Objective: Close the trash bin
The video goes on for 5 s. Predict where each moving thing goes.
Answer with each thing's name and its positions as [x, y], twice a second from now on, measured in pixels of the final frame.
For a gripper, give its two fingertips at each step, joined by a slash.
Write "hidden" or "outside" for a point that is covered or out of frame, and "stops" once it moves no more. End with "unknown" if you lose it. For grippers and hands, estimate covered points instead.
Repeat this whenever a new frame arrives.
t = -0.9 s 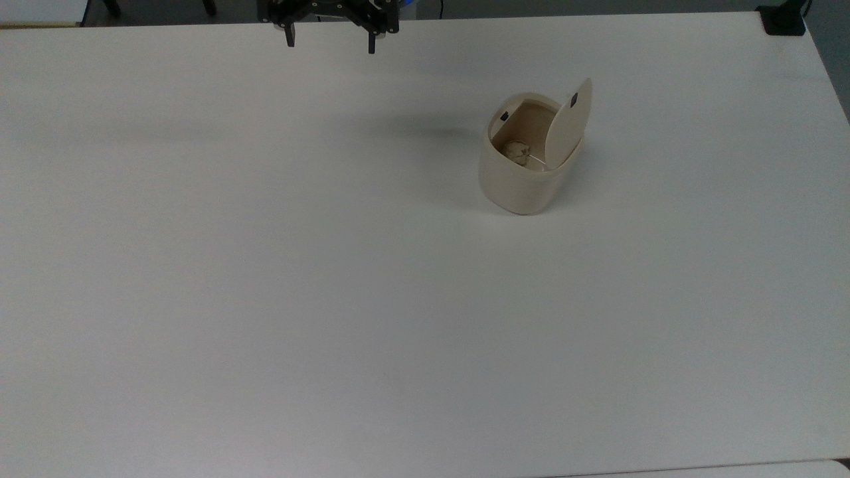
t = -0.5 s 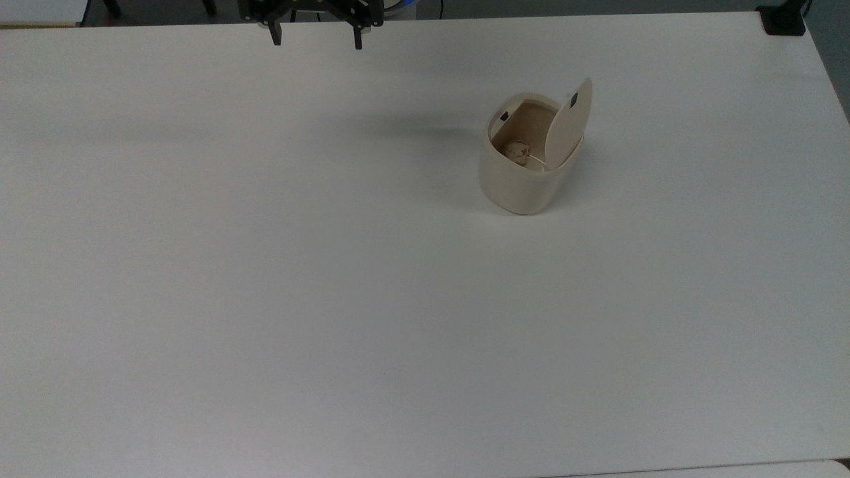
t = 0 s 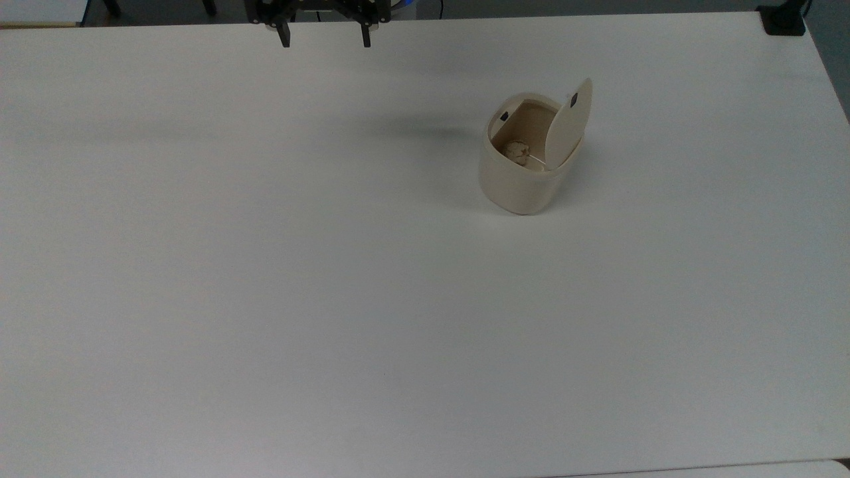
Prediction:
beige trash bin lid: [568, 125] [568, 125] [568, 125] [568, 125] [568, 125] [568, 125] [568, 125] [560, 125] [547, 127] [537, 130] [535, 133]
gripper: [290, 41]/[364, 41] [292, 43]/[364, 41] [335, 56]/[392, 41] [437, 54]/[469, 31] [506, 34]/[507, 34] [567, 75]/[567, 75] [604, 124]/[604, 124] [576, 109]/[576, 108] [540, 109]/[541, 109] [525, 114]/[526, 114] [521, 120]/[522, 120]

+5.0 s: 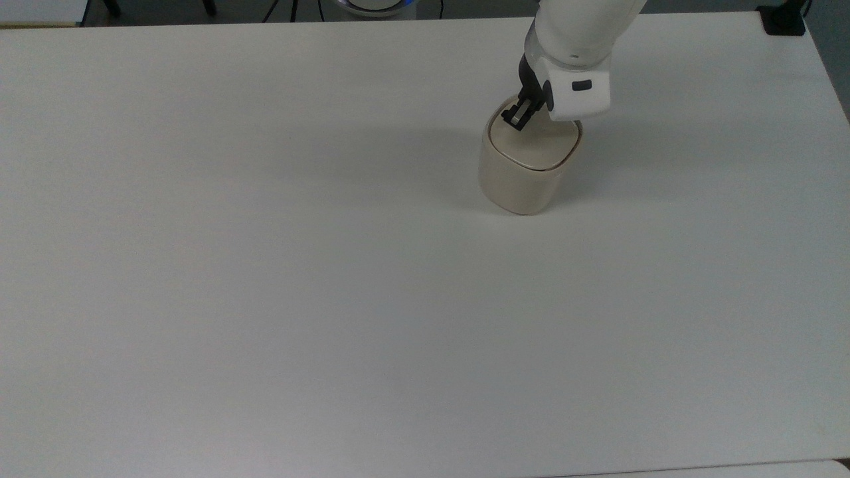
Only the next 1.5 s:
gripper: [521, 120]/[522, 120] [522, 120]/[522, 120] [503, 97]/[504, 97] [379, 42]/[384, 40]

